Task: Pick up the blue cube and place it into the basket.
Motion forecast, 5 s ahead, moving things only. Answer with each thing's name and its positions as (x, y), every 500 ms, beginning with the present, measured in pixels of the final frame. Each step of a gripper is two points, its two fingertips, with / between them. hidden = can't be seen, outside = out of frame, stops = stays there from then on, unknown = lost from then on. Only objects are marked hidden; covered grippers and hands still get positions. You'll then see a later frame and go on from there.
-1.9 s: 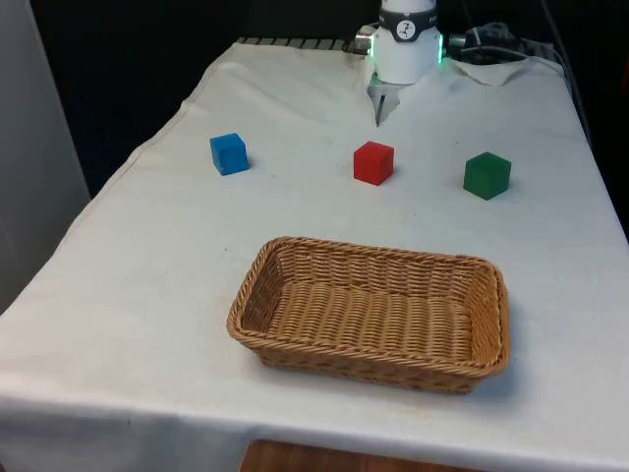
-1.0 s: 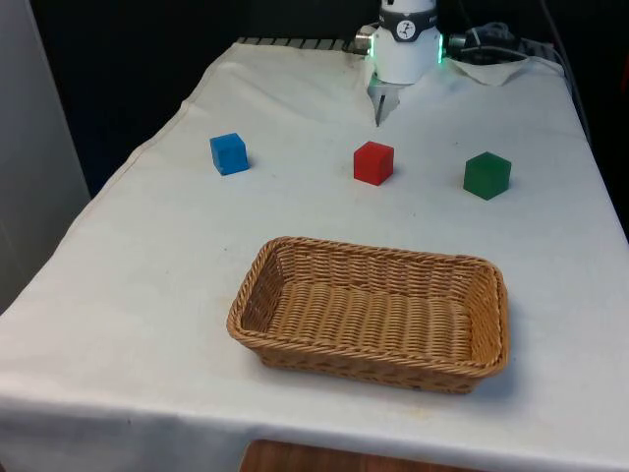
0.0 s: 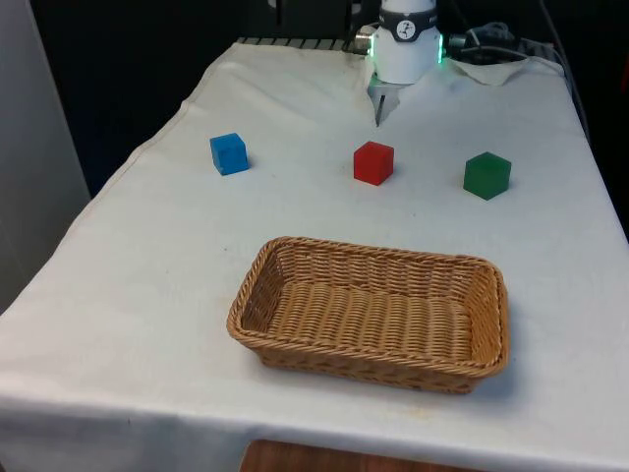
black two-finger gripper: (278, 24)/(347, 32) (265, 33)/(329, 44) (254, 43)/(314, 56) (249, 55)/(307, 71) (250, 66)/(304, 85) (248, 74)/(300, 94) (242, 77)/(290, 98) (236, 82)/(280, 101) (235, 98)/(275, 120) (231, 109)/(267, 132) (221, 116)/(254, 140)

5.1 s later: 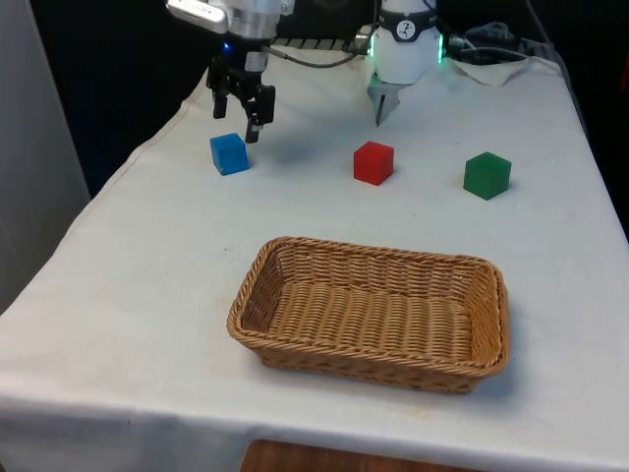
blue cube: (229, 154) (229, 154) (229, 154) (229, 153) (229, 153) (229, 153) (229, 153) (229, 153) (224, 151) (214, 147) (203, 141)
black two-finger gripper: (219, 117)/(251, 142) (204, 122)/(233, 147) (206, 127)/(230, 153) (209, 133)/(230, 160) (211, 136)/(230, 162) (213, 137)/(231, 164) (217, 142)/(235, 169) (222, 149)/(233, 170) (218, 147)/(226, 167) (208, 143)/(215, 163) (198, 138)/(205, 159)

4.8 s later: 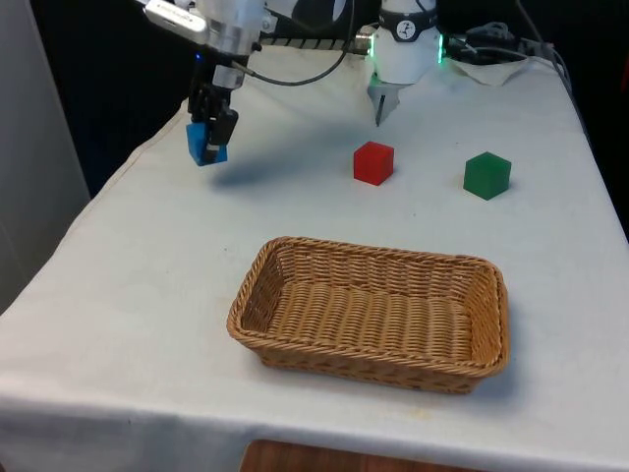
blue cube: (206, 144) (198, 137) (189, 130) (191, 130) (196, 135) (202, 147) (208, 158) (220, 171) (253, 190) (285, 209) (320, 230)
black two-finger gripper: (201, 141)/(208, 161) (192, 135)/(200, 155) (184, 128)/(191, 148) (186, 129)/(192, 150) (191, 134)/(197, 157) (195, 146)/(205, 169) (200, 157)/(214, 180) (210, 170)/(227, 194) (240, 189)/(263, 214) (271, 207)/(298, 234) (304, 228)/(335, 255)

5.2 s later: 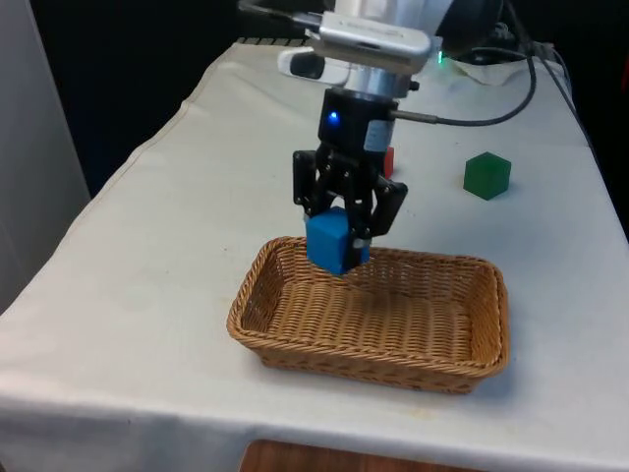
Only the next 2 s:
blue cube: (337, 241) (359, 276) (362, 295) (361, 304) (361, 308)
black two-finger gripper: (320, 239)/(352, 266) (342, 273)/(372, 300) (345, 291)/(375, 319) (334, 282)/(388, 310) (329, 248)/(393, 276)

